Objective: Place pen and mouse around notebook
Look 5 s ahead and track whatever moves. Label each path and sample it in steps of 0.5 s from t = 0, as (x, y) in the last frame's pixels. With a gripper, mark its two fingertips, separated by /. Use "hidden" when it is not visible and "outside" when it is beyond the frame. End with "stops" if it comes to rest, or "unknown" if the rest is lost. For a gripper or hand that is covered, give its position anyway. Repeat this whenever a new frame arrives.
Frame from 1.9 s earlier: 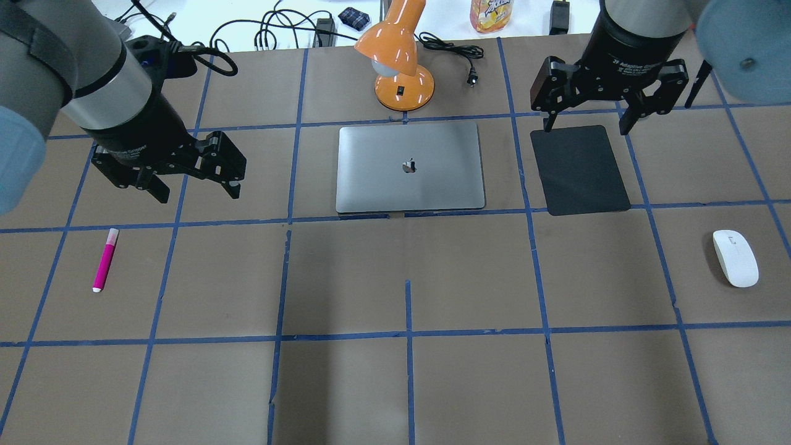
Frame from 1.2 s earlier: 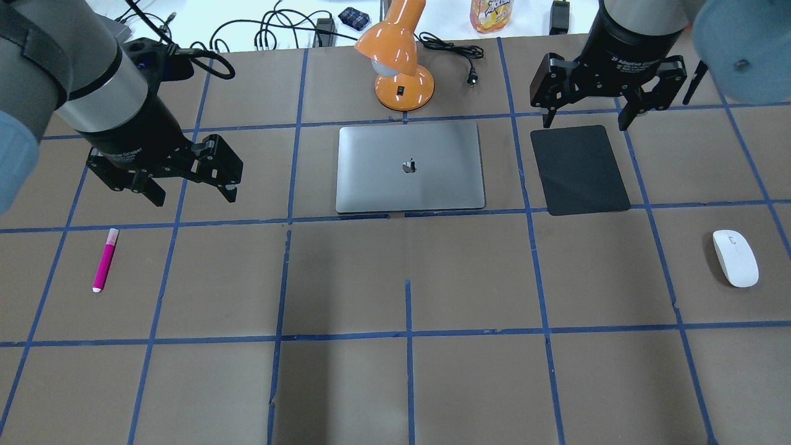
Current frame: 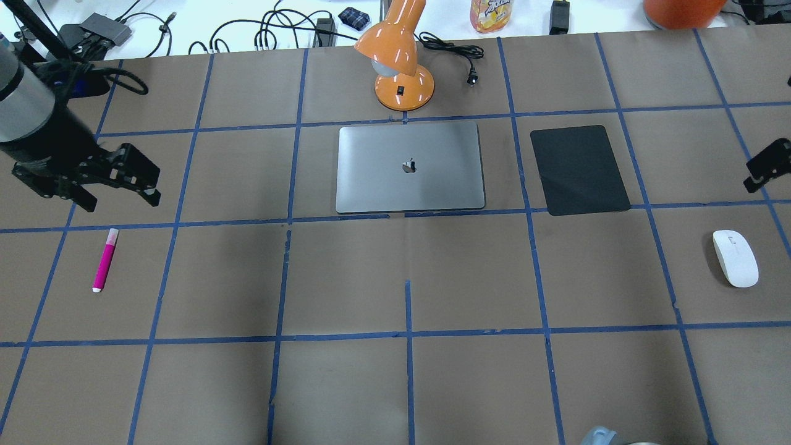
pink pen: (105, 260) (105, 260) (105, 260) (105, 260) (105, 260) (103, 260) (100, 260) (98, 261) (94, 252) (108, 239) (162, 224)
white computer mouse: (735, 258) (735, 258) (735, 258) (735, 258) (735, 258) (699, 227) (657, 192) (615, 156) (591, 155) (578, 161) (576, 163)
robot's left gripper: (98, 207)/(157, 202) (52, 229)/(104, 225) (59, 236)/(105, 232) (58, 239)/(100, 238) (73, 241)/(113, 242) (85, 246)/(119, 246) (95, 247)/(117, 248) (102, 248)/(108, 248) (89, 242)/(96, 242) (100, 227)/(108, 224) (156, 215)/(163, 210)
robot's right gripper: (750, 187)/outside (727, 239)/(775, 234) (713, 255)/(758, 250) (712, 260)/(755, 255) (716, 261)/(746, 258) (725, 246)/(756, 244) (694, 186)/(727, 182) (604, 152)/(634, 149) (567, 153)/(595, 152) (562, 161)/(591, 160) (561, 159)/(597, 158)

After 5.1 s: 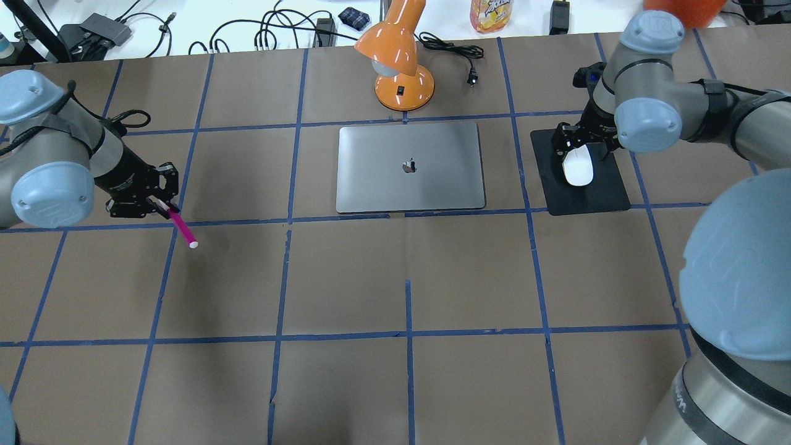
pink pen: (176, 221) (253, 215) (314, 224) (374, 235) (401, 242) stops
robot's left gripper: (168, 215)/(175, 210) (239, 210)/(244, 204) (313, 219)/(316, 212) (365, 236)/(367, 229) (388, 245)/(389, 237) (389, 249)/(391, 237) (374, 246)/(389, 206) (318, 205)/(354, 177) (268, 185)/(313, 168) (219, 185)/(271, 177) (166, 190)/(226, 189)
robot's right gripper: (562, 158)/(600, 156) (573, 137)/(620, 139) (540, 114)/(602, 119) (523, 114)/(593, 117) (516, 105)/(583, 104) (524, 105)/(592, 104) stops

